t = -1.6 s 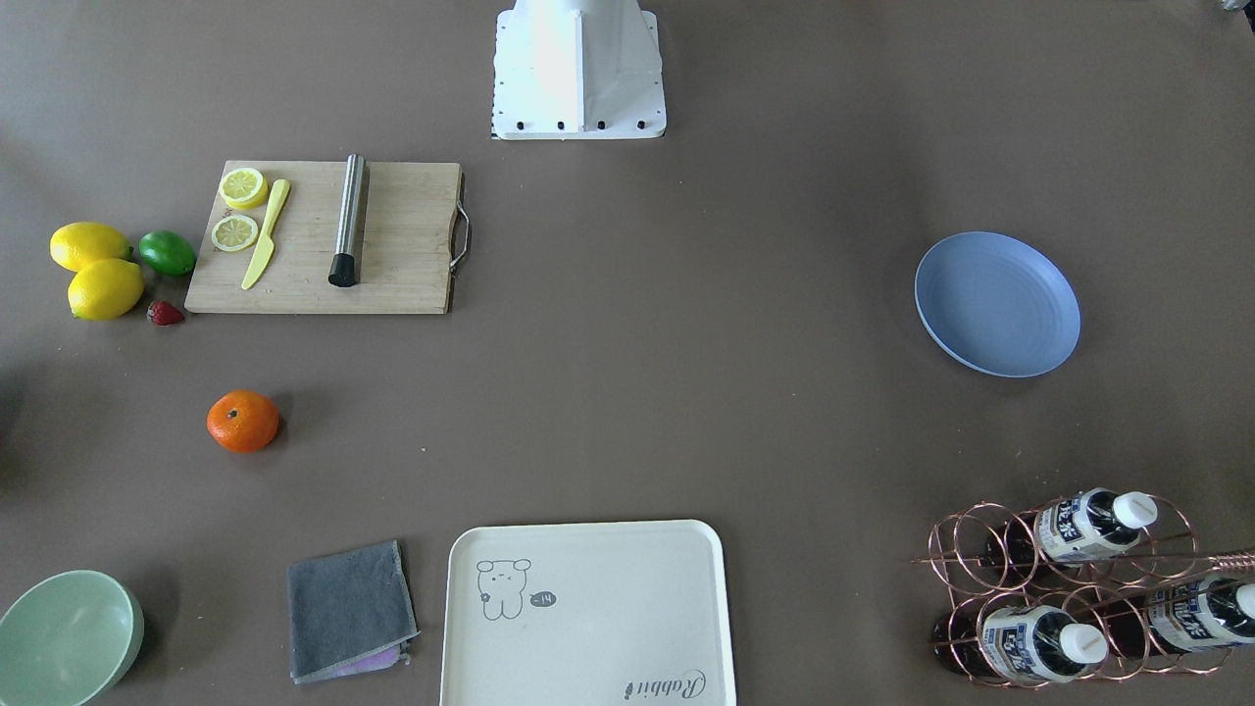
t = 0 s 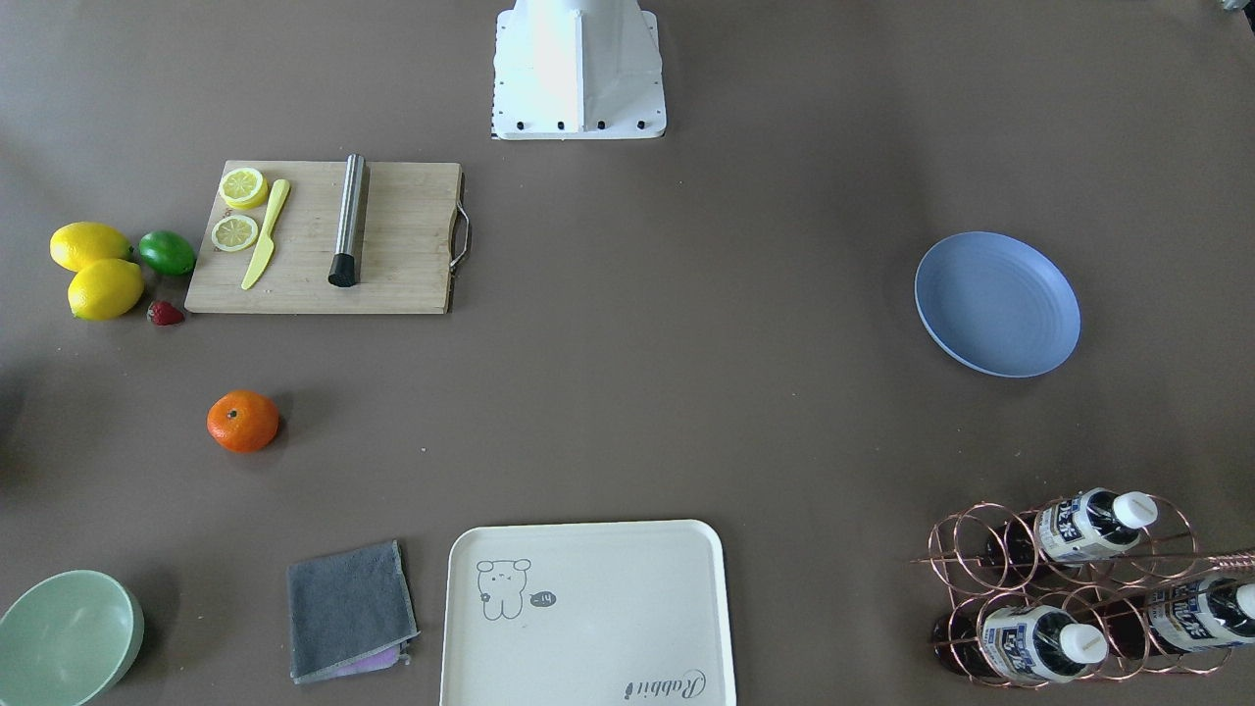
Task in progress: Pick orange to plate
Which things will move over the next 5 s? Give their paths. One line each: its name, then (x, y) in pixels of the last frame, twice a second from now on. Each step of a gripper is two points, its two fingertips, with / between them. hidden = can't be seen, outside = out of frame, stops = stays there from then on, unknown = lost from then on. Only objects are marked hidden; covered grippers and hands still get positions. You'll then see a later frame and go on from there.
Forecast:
robot's left gripper: outside outside outside outside outside outside outside/(1202, 273) (1173, 316)/(1112, 302) (1117, 329)/(1063, 315) (1096, 331)/(1055, 320) (1084, 331)/(1059, 324)

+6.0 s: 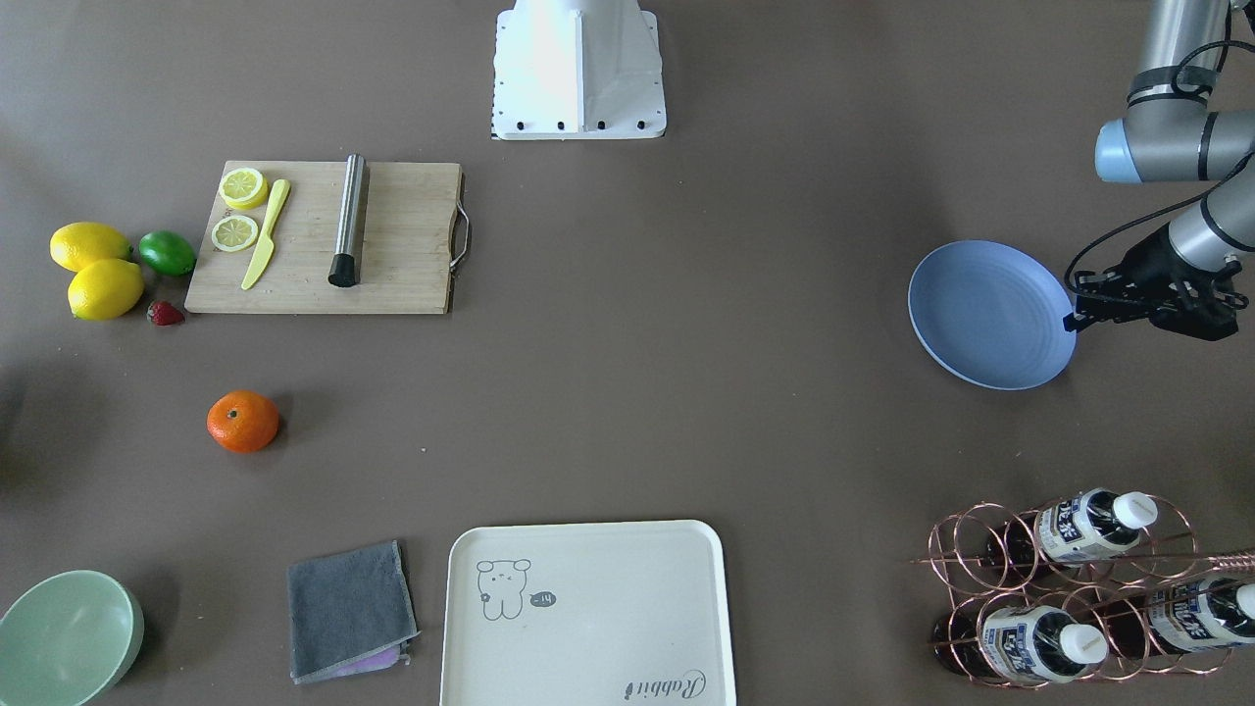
blue plate: (992, 314) (901, 322) (810, 325) (719, 317) (627, 308) (580, 305) stops
orange: (243, 422) (243, 422) (243, 422) (243, 422) (243, 422) (243, 422) (277, 407) (377, 363) (473, 321) (506, 313) (539, 305)
robot's left gripper: (1068, 327)/(1066, 326) (1020, 331)/(1018, 331) (862, 327)/(860, 327) (720, 310)/(718, 310) (660, 300)/(658, 300) (662, 300)/(661, 300) (664, 300)/(661, 300) (691, 299)/(659, 297) (799, 316)/(741, 310) (850, 326)/(791, 320) (854, 327)/(795, 321)
robot's right gripper: outside (9, 362)/outside (135, 375)/(51, 402) (234, 379)/(153, 404) (266, 386)/(187, 407) (273, 406)/(197, 427) (274, 417)/(210, 434) (323, 395)/(260, 411) (510, 314)/(453, 324) (584, 276)/(531, 283) (602, 287)/(549, 293)

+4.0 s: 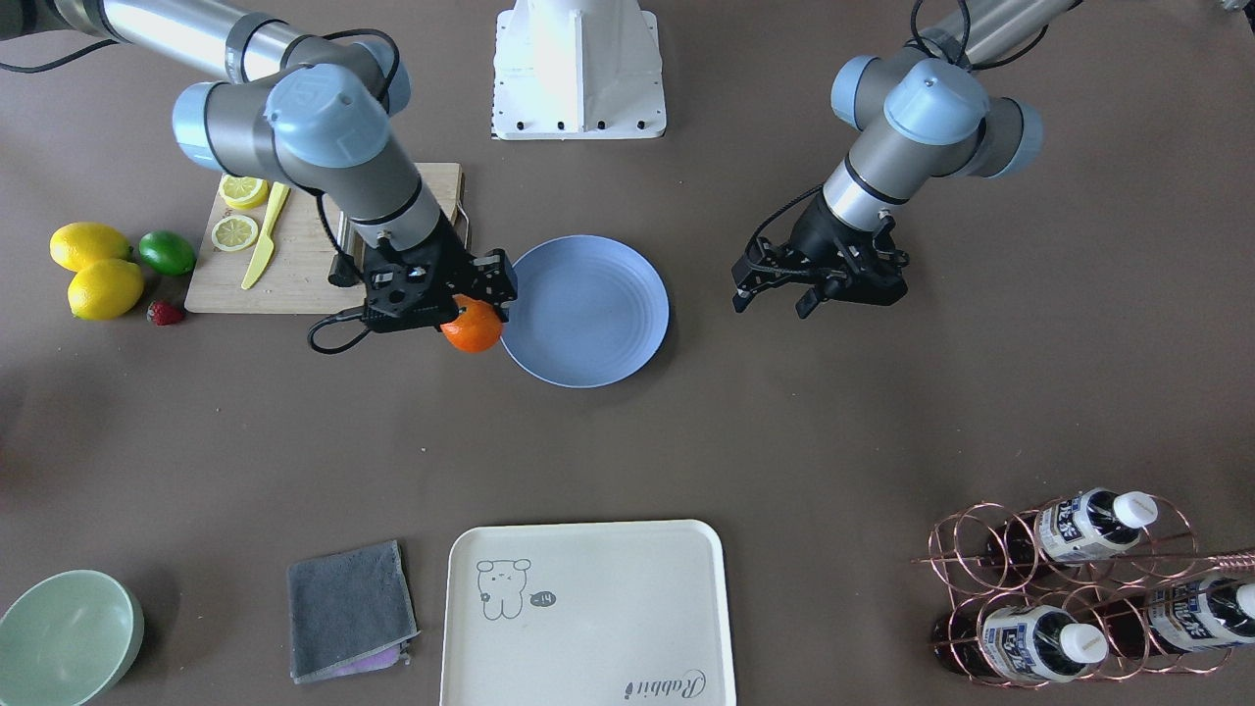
orange: (471, 322) (504, 313) (537, 305) (571, 297) stops
robot's left gripper: (793, 314)/(734, 308) (849, 325)/(790, 320) (854, 327)/(795, 321) (852, 327)/(793, 321) (893, 337)/(833, 333) (1069, 339)/(1004, 339) outside/(1206, 292) outside outside outside outside
robot's right gripper: (501, 319)/(443, 329) (582, 276)/(529, 283) (601, 286)/(548, 292) (606, 293)/(547, 299) (581, 303)/(513, 310) (371, 339)/(291, 352) (29, 340)/outside outside outside stops

